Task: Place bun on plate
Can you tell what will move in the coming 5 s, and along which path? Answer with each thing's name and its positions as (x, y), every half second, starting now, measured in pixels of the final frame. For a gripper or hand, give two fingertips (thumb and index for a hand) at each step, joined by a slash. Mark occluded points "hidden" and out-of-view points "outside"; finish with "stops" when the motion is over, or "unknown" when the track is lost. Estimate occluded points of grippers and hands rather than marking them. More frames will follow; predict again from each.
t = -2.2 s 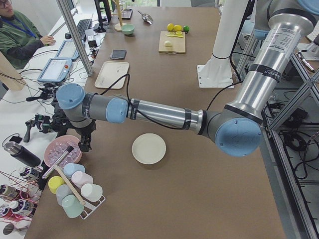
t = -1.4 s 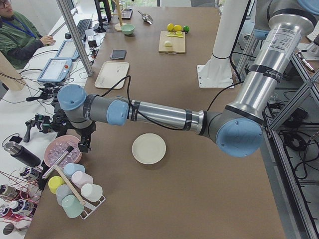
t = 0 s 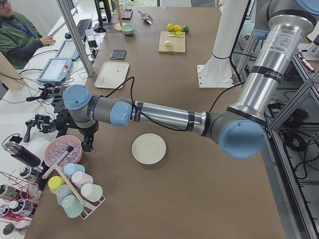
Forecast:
round cream plate: (149, 148) (149, 148) (149, 148) (149, 148) (149, 148) (149, 148) (149, 148) (149, 148) (146, 134) (140, 110) (135, 87)
left gripper: (87, 151)/(88, 149) (95, 154)/(96, 151) (102, 156)/(105, 153) (111, 159)/(113, 156) (119, 163)/(122, 160) (128, 167)/(131, 164) (133, 168)/(135, 166) (133, 167)/(135, 165) (130, 151)/(132, 149) (125, 126)/(126, 125) (120, 102)/(121, 101)

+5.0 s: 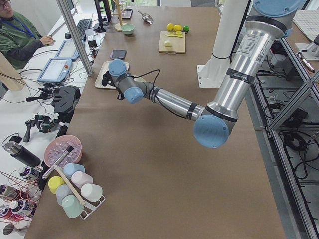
round cream plate: (135, 85) (143, 80) (151, 75) (157, 71) (160, 72) (162, 73) stops
left gripper: (120, 100)/(121, 99) (132, 93)/(133, 92) (144, 87)/(145, 86) (150, 83)/(151, 82) (143, 86)/(144, 85) (135, 89)/(135, 88) (123, 95)/(124, 94) (124, 97)/(125, 96) (124, 99)/(125, 98) (125, 101)/(126, 100) (124, 103)/(125, 102)
right gripper: outside outside outside outside outside (139, 17)/(139, 16) (149, 32)/(150, 31) (155, 37)/(155, 35) (160, 42)/(161, 40) (165, 45)/(165, 43) (165, 46)/(166, 44)

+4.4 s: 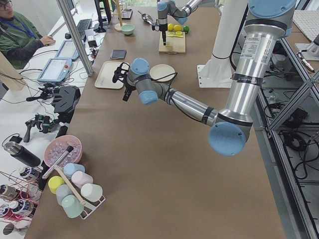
pale yellow bun: (168, 43) (168, 43) (167, 44) (163, 44) (159, 45) (158, 50) (162, 62) (163, 67) (163, 73) stops
left gripper: (125, 101)/(126, 100) (124, 102)/(125, 101) (125, 103)/(126, 102) (127, 103)/(128, 102) (130, 102)/(131, 101) (131, 101)/(132, 100) (131, 98)/(132, 97) (131, 98)/(132, 97) (130, 99)/(131, 98) (119, 112)/(120, 111) (105, 128)/(106, 127)
right gripper: (164, 45)/(165, 43) (165, 46)/(166, 43) (164, 46)/(165, 44) (160, 46)/(161, 44) (156, 46)/(157, 44) (156, 51)/(156, 49) (160, 62)/(160, 60) (161, 65)/(161, 63) (162, 69)/(161, 66) (153, 58)/(151, 55) (141, 43)/(140, 39)

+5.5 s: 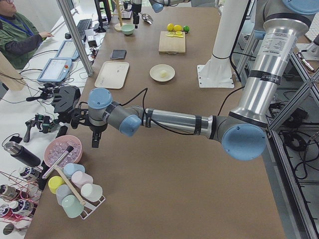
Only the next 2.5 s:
left gripper: (95, 147)/(95, 146) (96, 158)/(96, 157) (96, 164)/(96, 162) (96, 159)/(96, 157) (95, 154)/(95, 152) (94, 151)/(94, 149)
right gripper: (136, 28)/(135, 25) (137, 16)/(136, 14) (138, 8)/(137, 6) outside outside outside
human hand: (50, 33)/(54, 36) (43, 27)/(47, 30) (38, 25)/(43, 28) (37, 28)/(42, 31) (36, 32)/(41, 34) (35, 34)/(41, 36)

